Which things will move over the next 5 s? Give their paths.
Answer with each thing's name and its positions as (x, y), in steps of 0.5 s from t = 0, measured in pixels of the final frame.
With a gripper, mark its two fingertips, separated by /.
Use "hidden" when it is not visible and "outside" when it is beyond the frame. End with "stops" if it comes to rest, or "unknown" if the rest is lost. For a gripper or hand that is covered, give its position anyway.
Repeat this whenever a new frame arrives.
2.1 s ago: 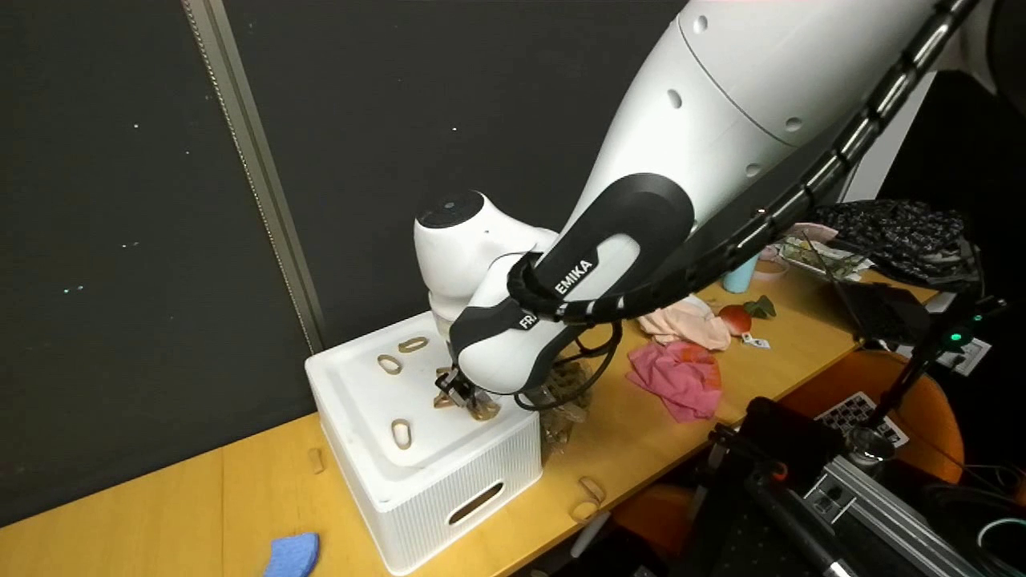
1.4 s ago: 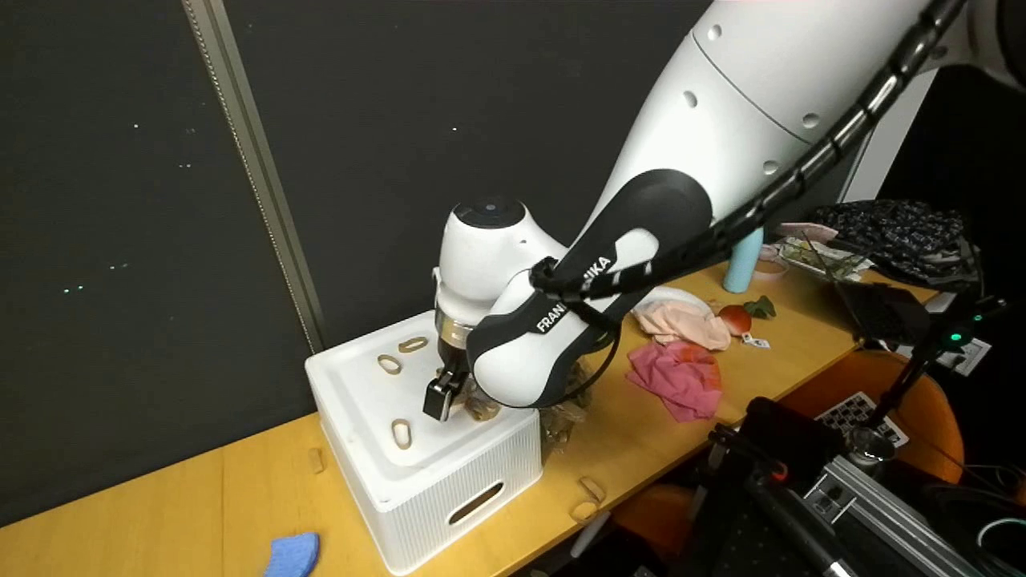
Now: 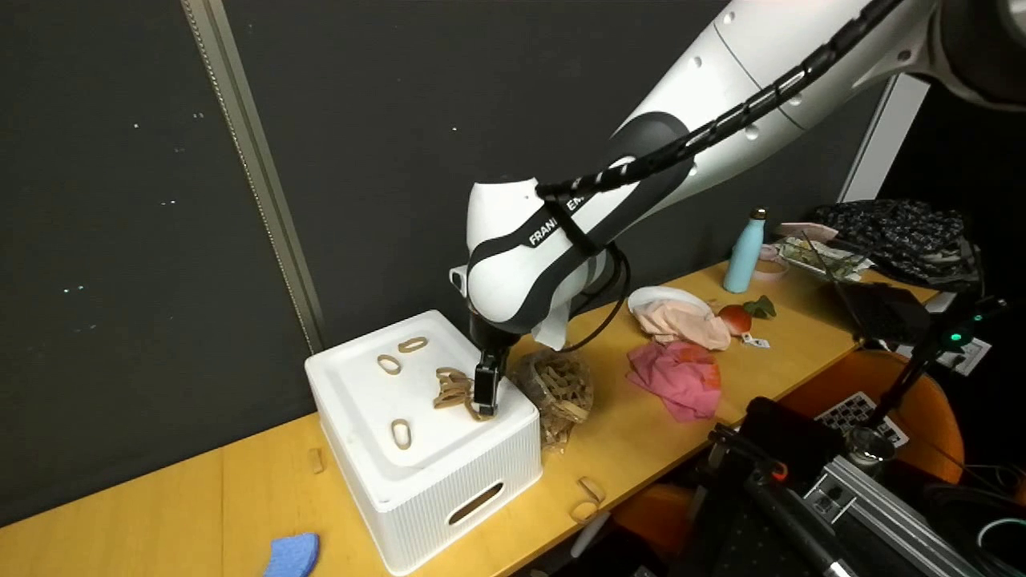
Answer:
bunch of tan rubber bands: (465, 394) (463, 393) (461, 392) (463, 389) (478, 377) (494, 365) (520, 356) (568, 354) (578, 358) (559, 365) (545, 369)
gripper: (498, 378)/(486, 414) (480, 382)/(468, 419) (467, 393)/(461, 411) (462, 394)/(461, 397) (463, 373)/(462, 375) (480, 361)/(479, 363) (530, 354)/(528, 356) (578, 354)/(576, 356) (595, 359)/(593, 360) (565, 367)/(563, 369) (549, 372)/(547, 374)

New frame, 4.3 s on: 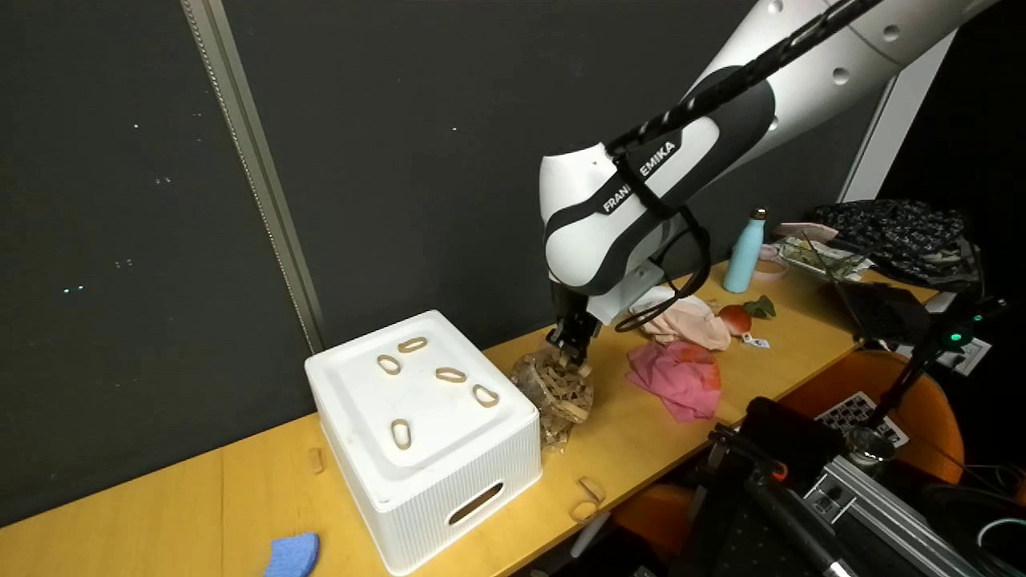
bunch of tan rubber bands: (569, 364) (548, 367) (542, 370) (547, 369) (549, 379) stops
gripper: (581, 365)/(579, 367) (553, 370)/(551, 372) (548, 372)/(546, 374) (553, 368)/(551, 370) (558, 358)/(543, 372) (549, 343)/(517, 370) (535, 322)/(502, 349) (502, 301)/(474, 327) (471, 318)/(446, 346) (450, 330)/(428, 360) (437, 341)/(419, 373)

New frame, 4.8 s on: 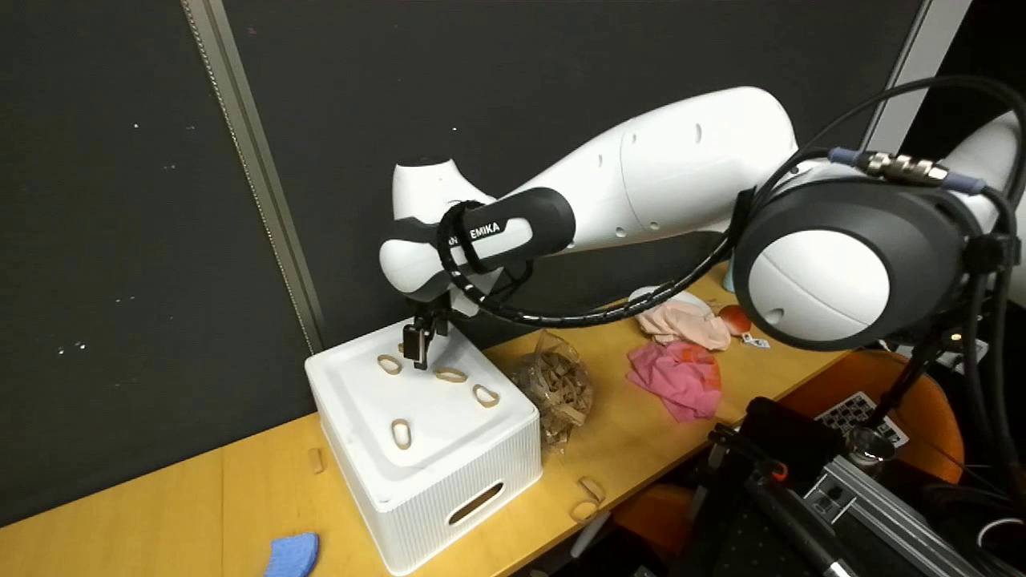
tan rubber band: (390, 364) (390, 364) (390, 364) (390, 364) (390, 362) (390, 361) (386, 357) (382, 348) (376, 337) (386, 327) (390, 324)
gripper: (443, 338)/(423, 368) (427, 345)/(411, 377) (425, 348)/(411, 382) (421, 344)/(409, 378) (414, 344)/(405, 379) (410, 348)/(404, 378) (404, 357)/(402, 367) (397, 354)/(397, 355) (390, 343)/(390, 344) (399, 333)/(399, 334) (430, 308)/(429, 309)

